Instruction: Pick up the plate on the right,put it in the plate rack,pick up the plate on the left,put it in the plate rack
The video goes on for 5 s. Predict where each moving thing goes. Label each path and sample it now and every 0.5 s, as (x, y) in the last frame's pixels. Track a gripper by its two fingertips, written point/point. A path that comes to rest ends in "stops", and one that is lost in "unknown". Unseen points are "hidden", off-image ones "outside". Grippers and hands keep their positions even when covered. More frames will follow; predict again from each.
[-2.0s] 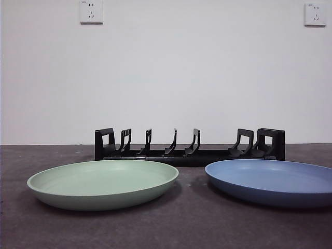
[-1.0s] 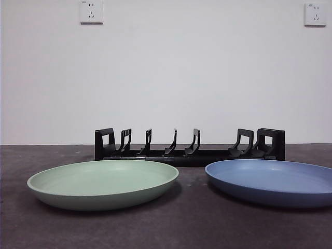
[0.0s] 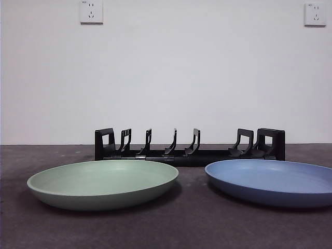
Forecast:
blue plate: (278, 184) (278, 184) (278, 184) (278, 184) (278, 184) (270, 182) (271, 174) (268, 86) (247, 47) (239, 36) (236, 34)
left gripper: outside outside outside outside outside outside outside (122, 18)/(127, 0) (162, 38)/(169, 4) (169, 51)/(178, 18) (173, 50)/(177, 32)
right gripper: outside outside (320, 63)/(331, 67) (312, 131)/(331, 137) (305, 170)/(331, 177) (326, 179)/(331, 182) (328, 163)/(331, 167) (324, 78)/(331, 81) (306, 37)/(316, 39) (297, 27)/(307, 31) (292, 22)/(304, 31)

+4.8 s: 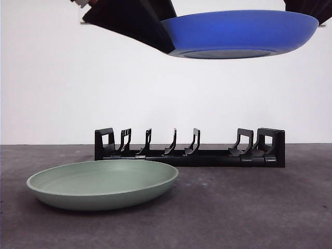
blue plate: (238, 34) (233, 33) (216, 33) (183, 31) (143, 31) (137, 82) (137, 104) (134, 113) (133, 114) (136, 119) (136, 119)
black plate rack: (190, 150) (190, 150) (190, 150) (190, 150) (190, 150) (190, 150) (190, 150) (187, 150) (183, 150) stops
left gripper: (171, 51)/(177, 31) (176, 49)/(177, 33) (174, 50)/(174, 36) (172, 25)/(170, 16) (145, 4)/(143, 0) (141, 66)/(138, 63) (142, 88)/(140, 85) (141, 100)/(138, 97) (140, 103)/(138, 100) (147, 101)/(137, 102) (141, 75)/(130, 78)
right gripper: (294, 26)/(304, 30) (290, 15)/(303, 32) (267, 10)/(289, 39) outside outside (282, 0)/(321, 14) (259, 13)/(298, 42) (254, 16)/(293, 48) (254, 16)/(293, 48) (255, 17)/(294, 48) (246, 17)/(285, 47)

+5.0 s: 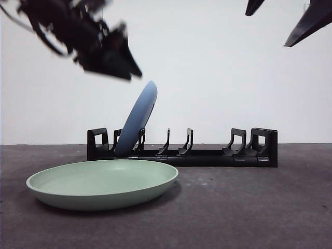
green plate: (103, 185) (103, 185) (103, 185) (103, 185) (99, 185) (109, 170) (160, 113) (207, 54) (209, 46) (209, 41) (188, 53)
left gripper: (141, 75)/(130, 78) outside outside outside outside outside outside (129, 46)/(146, 36) (138, 64)/(146, 52) (143, 59)/(147, 49) (150, 57)/(152, 46)
right gripper: (248, 15)/(286, 46) (208, 67)/(245, 90) (171, 119)/(207, 136) (156, 161)/(189, 173) (157, 178)/(177, 183) (172, 161)/(182, 160) (220, 98)/(230, 98) (266, 43)/(276, 45) (271, 38)/(282, 42) (272, 34)/(284, 40) (249, 17)/(266, 34)

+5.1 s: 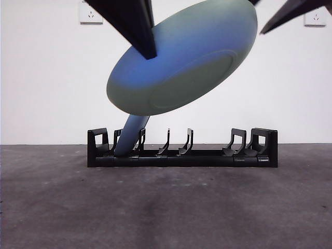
green plate: (182, 57) (195, 20) (193, 41) (182, 92) (182, 108) (183, 113) (186, 119) stops
left gripper: (151, 57)/(153, 46) outside (200, 49)/(196, 47) (193, 82)/(189, 79) (192, 100)/(188, 98) (190, 108)/(185, 106) (187, 115)/(179, 114) outside outside outside outside

